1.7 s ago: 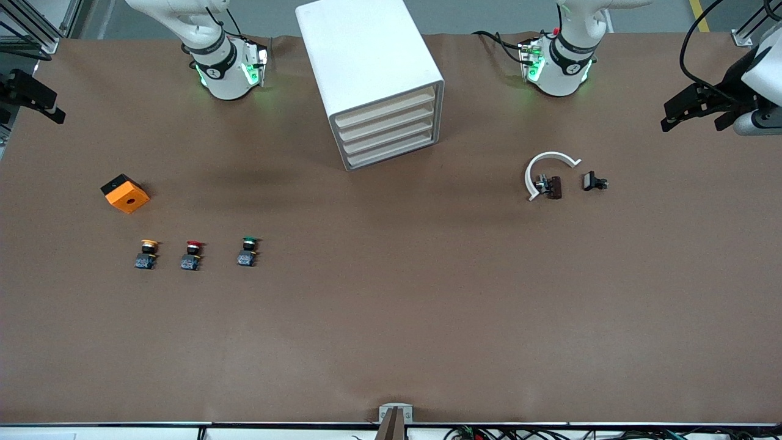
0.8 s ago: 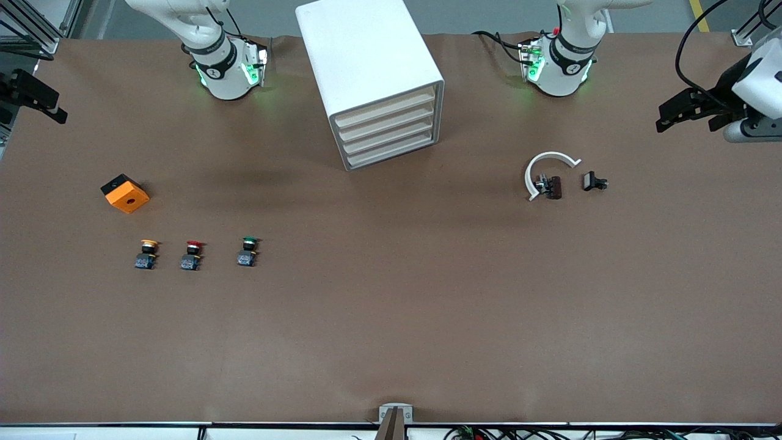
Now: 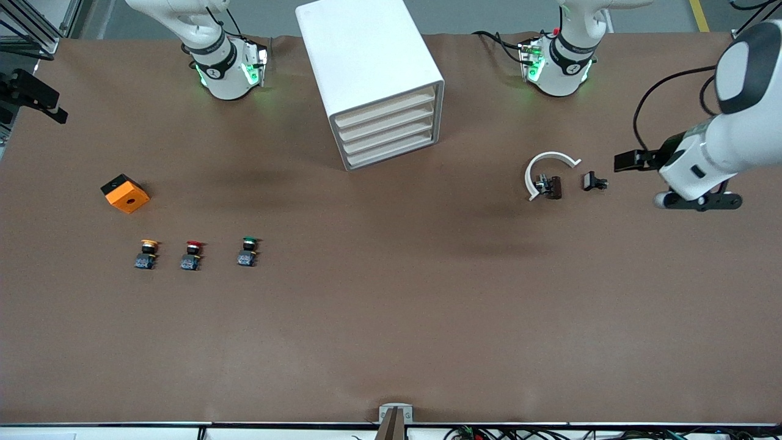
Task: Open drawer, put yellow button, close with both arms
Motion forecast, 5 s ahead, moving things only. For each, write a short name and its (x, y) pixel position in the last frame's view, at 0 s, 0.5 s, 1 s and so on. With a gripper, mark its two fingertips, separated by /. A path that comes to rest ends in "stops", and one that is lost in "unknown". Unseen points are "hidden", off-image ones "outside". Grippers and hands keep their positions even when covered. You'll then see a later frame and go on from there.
robot's left gripper: (616, 168)/(659, 168) (575, 192)/(614, 189) (532, 207)/(568, 197) (521, 214)/(553, 196) (499, 206)/(524, 180) (486, 190)/(505, 162) (482, 162)/(498, 135) (476, 153)/(486, 127) (453, 138)/(462, 116) (446, 130)/(451, 110) (441, 119)/(442, 102)
robot's right gripper: (13, 119)/(64, 119) (13, 119)/(64, 119) (6, 118)/(58, 118) (6, 124)/(58, 125) (3, 128)/(55, 129) (10, 141)/(60, 142) (29, 168)/(76, 168) (37, 195)/(83, 197) (52, 217)/(94, 221) (84, 236)/(121, 240) (111, 251)/(144, 255)

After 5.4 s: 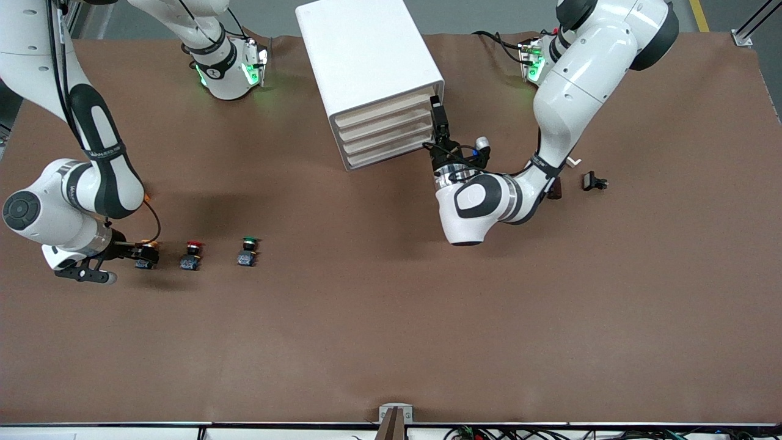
yellow push button: (147, 254) (147, 254) (147, 254) (147, 254) (145, 254) (135, 254) (128, 250) (144, 228) (160, 206) (225, 172) (309, 139)
white cabinet drawer: (376, 78) (376, 78) (376, 78) (376, 78) (377, 79) (379, 86) (382, 94) (389, 106) (395, 119) (400, 128) (398, 131)
robot's left gripper: (434, 109)/(434, 96) (430, 106)/(429, 94) (420, 103)/(420, 91) (419, 101)/(419, 93) (419, 98)/(418, 95) (419, 99)/(419, 96) (427, 110)/(427, 107) (434, 122)/(434, 119) (442, 135)/(442, 132) (448, 146)/(448, 143) (455, 151)/(455, 144)
robot's right gripper: (122, 255)/(153, 259) (127, 258)/(158, 262) (125, 258)/(155, 261) (130, 258)/(157, 261) (139, 260)/(152, 261) (128, 262)/(142, 263) (118, 256)/(132, 259) (117, 246)/(132, 251) (151, 212)/(166, 220) (214, 175)/(228, 186) (301, 142)/(311, 156)

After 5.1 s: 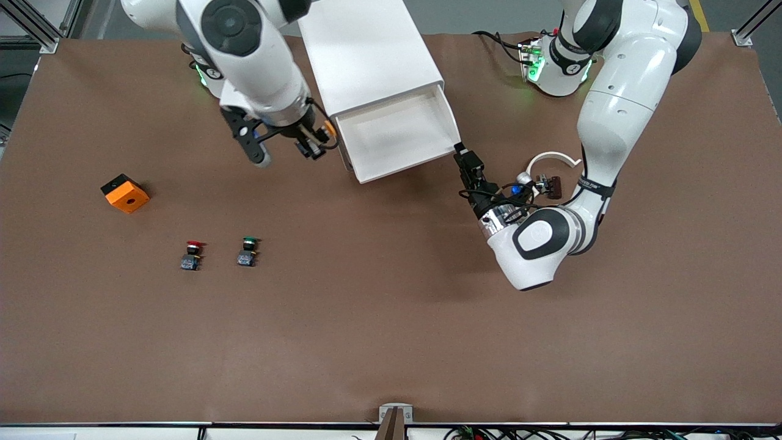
yellow push button: (319, 136) (364, 108) (388, 115) (410, 128) (416, 132) (418, 131) (419, 131) (419, 131) (419, 131) (419, 131) hidden
robot's left gripper: (457, 152)/(457, 144) (460, 161)/(461, 142) (461, 164)/(464, 144) (468, 178)/(481, 152) (449, 195)/(466, 167) (451, 215)/(474, 191) (468, 235)/(495, 216) (481, 237)/(509, 218) (465, 221)/(497, 207) (433, 199)/(466, 188) (414, 185)/(448, 174)
robot's right gripper: (309, 138)/(318, 153) (358, 104)/(365, 119) (381, 121)/(386, 136) (406, 133)/(409, 147) (414, 124)/(417, 138) (413, 125)/(416, 140) (412, 121)/(417, 146) (407, 126)/(418, 159) (352, 141)/(379, 170) (256, 169)/(294, 190) (150, 203)/(193, 212)

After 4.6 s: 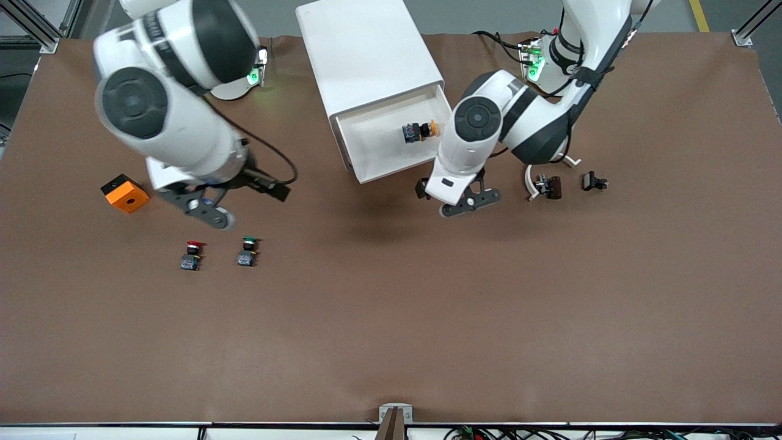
white cabinet drawer: (397, 131) (395, 128) (394, 125) (392, 122) (390, 117) (387, 111) (384, 100) (381, 92) (379, 86) (378, 83) (377, 79)
robot's left gripper: (429, 196)/(463, 185) (414, 184)/(447, 173) (407, 173)/(440, 161) (401, 166)/(434, 154) (399, 163)/(432, 150) (391, 155)/(423, 141) (382, 146)/(413, 132) (376, 139)/(407, 125) (369, 132)/(399, 116) stops
robot's right gripper: (243, 172)/(282, 193) (136, 205)/(180, 213) (60, 212)/(107, 214) (25, 202)/(74, 206) (19, 192)/(65, 195) (11, 159)/(59, 162) (14, 146)/(64, 148) (14, 141)/(64, 143) (10, 147)/(61, 146) stops

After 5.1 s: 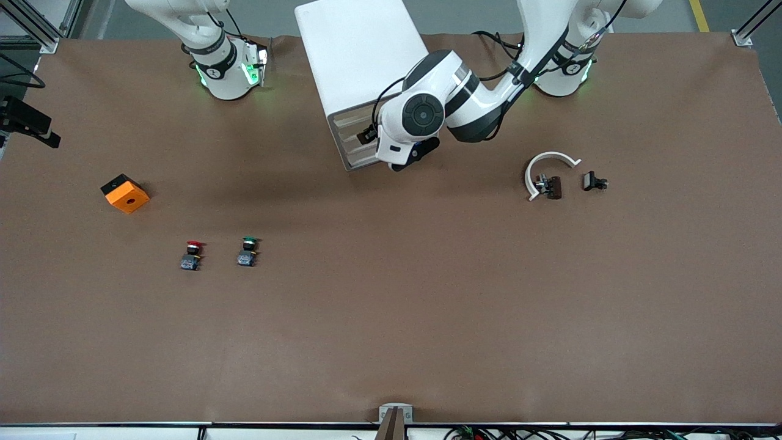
robot's left gripper: (367, 132)/(395, 114) (382, 155)/(411, 137) (408, 189)/(436, 169) (445, 208)/(474, 187) (499, 199)/(534, 181) (546, 176)/(586, 165) (572, 162)/(614, 155) (609, 151)/(652, 148) (628, 145)/(669, 142) (644, 132)/(688, 128) (656, 120)/(703, 116)
robot's right gripper: (4, 143)/(57, 143) (4, 143)/(56, 143) (4, 143)/(56, 143) (4, 143)/(57, 143) (4, 143)/(56, 144) outside/(50, 145) outside/(45, 145) outside/(47, 144) outside/(46, 138) outside/(50, 133) outside/(48, 127)

